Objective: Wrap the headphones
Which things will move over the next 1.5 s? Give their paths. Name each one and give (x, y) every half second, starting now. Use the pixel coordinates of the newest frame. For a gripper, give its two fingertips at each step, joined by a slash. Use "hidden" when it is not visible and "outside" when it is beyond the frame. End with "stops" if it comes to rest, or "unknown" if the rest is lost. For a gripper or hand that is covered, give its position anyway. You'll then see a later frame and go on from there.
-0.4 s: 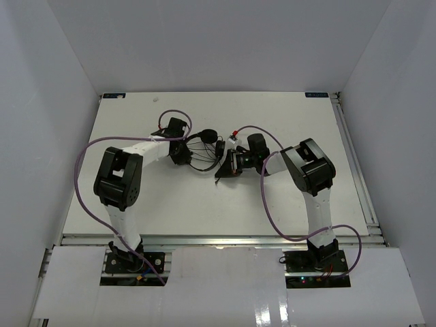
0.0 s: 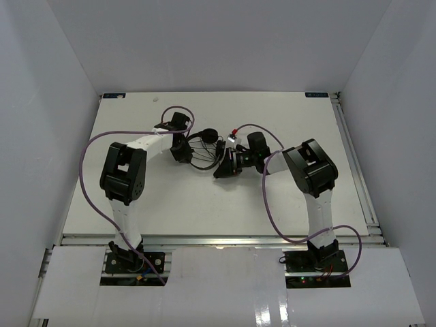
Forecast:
robot's left gripper: (187, 162)/(189, 161) (178, 164)/(193, 158) (175, 155)/(195, 150) (163, 161)/(182, 165)
robot's right gripper: (214, 174)/(217, 174) (222, 169)/(228, 168) (239, 169)/(250, 157) (273, 144)/(295, 134)

